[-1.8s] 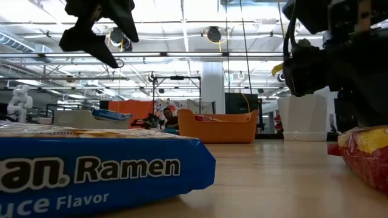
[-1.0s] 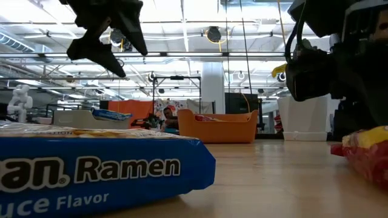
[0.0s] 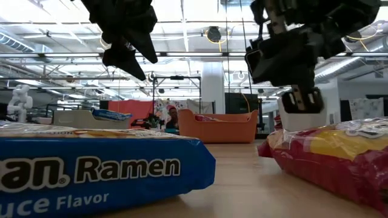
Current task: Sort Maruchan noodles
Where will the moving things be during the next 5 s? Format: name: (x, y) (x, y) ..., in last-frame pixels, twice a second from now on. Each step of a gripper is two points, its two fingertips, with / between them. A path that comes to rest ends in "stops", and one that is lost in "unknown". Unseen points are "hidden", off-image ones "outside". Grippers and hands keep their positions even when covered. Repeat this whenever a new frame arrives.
red ramen packet: (349, 159) (349, 159) (349, 159) (350, 157) (346, 156) (339, 151) (320, 135) (257, 81) (225, 45) (228, 35) (226, 25)
robot's left gripper: (144, 79)/(154, 62) (139, 84)/(146, 68) (136, 85)/(147, 69) (130, 81)/(145, 61) (122, 87)/(139, 66) (127, 94)/(146, 71) (136, 91)/(157, 67) (151, 85)/(173, 59) (189, 54)/(207, 22) (201, 38)/(212, 8) (207, 28)/(212, 1)
robot's right gripper: (255, 79)/(255, 79) (252, 54)/(252, 54) (350, 61)/(353, 79) outside outside outside (346, 87)/(346, 87) (273, 29)/(273, 29) (246, 11)/(246, 11) (245, 4)/(245, 4) outside

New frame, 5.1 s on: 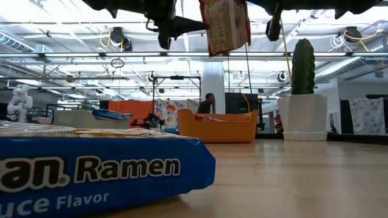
red ramen packet: (226, 23) (218, 22) (215, 23) (212, 24) (212, 18) (212, 11) (212, 7) (213, 3) (215, 1) (217, 2) (217, 3)
robot's left gripper: (208, 26)/outside (209, 24)/outside (209, 21)/outside (210, 22)/(212, 6) (210, 21)/(212, 9) (211, 17)/(212, 4) (211, 5)/outside outside outside outside (215, 0)/outside
robot's right gripper: outside outside outside (227, 5)/(227, 5) (227, 2)/(227, 9) outside/(229, 13) outside/(232, 18) outside/(234, 25) outside/(238, 17) outside/(235, 20) outside/(225, 15)

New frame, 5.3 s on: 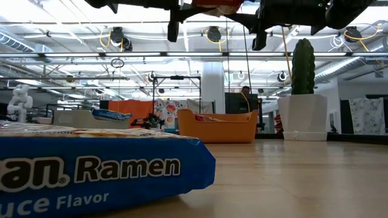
red ramen packet: (217, 4) (217, 13) (218, 24) (220, 48) (223, 61) (225, 73) (226, 93) (225, 107) (227, 113) (230, 116) (230, 116)
robot's left gripper: (215, 6)/outside (212, 16)/(216, 1) (182, 34)/(191, 5) (131, 47)/(141, 21) (116, 50)/(123, 22) (126, 45)/(137, 15) (137, 54)/(151, 20) (140, 52)/(156, 15) (89, 55)/(103, 9) (8, 71)/outside (5, 74)/(8, 39)
robot's right gripper: outside/(226, 13) (226, 9)/(226, 20) (228, 19)/(228, 29) (229, 42)/(231, 51) (231, 52)/(234, 60) (233, 61)/(237, 69) (229, 78)/(233, 85) (229, 86)/(236, 97) (231, 71)/(238, 83) (235, 57)/(241, 69) (230, 42)/(235, 57)

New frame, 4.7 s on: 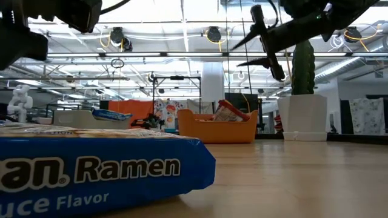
blue ramen packet: (82, 168) (82, 168) (82, 168) (82, 168) (83, 169) (87, 151) (114, 100) (106, 88) (141, 46) (164, 21) (173, 10)
robot's left gripper: outside outside/(9, 50) outside outside outside (1, 147)/outside (115, 67)/(115, 67) (118, 61)/(118, 61) (142, 35)/(142, 35) (157, 17)/(157, 17) (164, 7)/(164, 7)
robot's right gripper: (232, 51)/(238, 64) (231, 35)/(235, 51) outside/(248, 11) outside outside/(263, 2) outside/(258, 21) (251, 5)/(255, 26) outside/(233, 25) outside/(207, 21) stops

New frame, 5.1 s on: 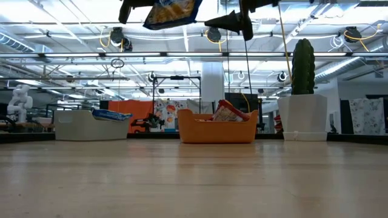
blue ramen packet: (175, 8) (190, 12) (196, 14) (200, 16) (213, 11) (219, 6) (219, 2) (215, 4) (208, 9) (200, 15) (164, 49)
robot's left gripper: (166, 4)/(166, 4) (179, 6)/(179, 6) (181, 7)/(181, 7) (180, 9)/(181, 6) (173, 21)/(181, 2) (188, 7)/outside (205, 21)/outside (205, 21)/outside (207, 15)/(208, 3) (200, 16)/(201, 4) (164, 47)/(168, 38)
robot's right gripper: outside/(207, 25) (197, 1)/(204, 25) (199, 12)/(203, 25) (206, 10)/(207, 18) (215, 5)/(215, 15) (226, 4)/(225, 14) outside/(224, 8) (223, 3)/(221, 13) (219, 7)/(218, 17) (219, 10)/(219, 27) (230, 26)/(234, 44)

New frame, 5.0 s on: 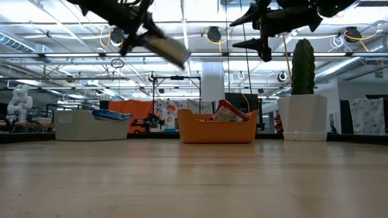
blue ramen packet: (164, 49) (121, 68) (102, 77) (105, 93) (98, 100) (92, 111) stops
robot's left gripper: (164, 47)/(168, 38) (117, 62)/(125, 58) (97, 72)/(106, 69) (97, 93)/(105, 89) (92, 93)/(110, 83) (93, 72)/(111, 59) (111, 54)/(124, 39) (126, 36)/(129, 27) (128, 22)/(128, 21) (125, 9)/(125, 9) (118, 29)/(118, 29)
robot's right gripper: (230, 26)/(234, 44) (241, 18)/(242, 37) (245, 9)/(244, 30) (246, 8)/(245, 29) (246, 11)/(245, 31) (246, 12)/(245, 32) (241, 8)/(240, 22) (235, 10)/(235, 10) (235, 10)/(235, 10) (237, 14)/(237, 14) (251, 30)/(251, 30)

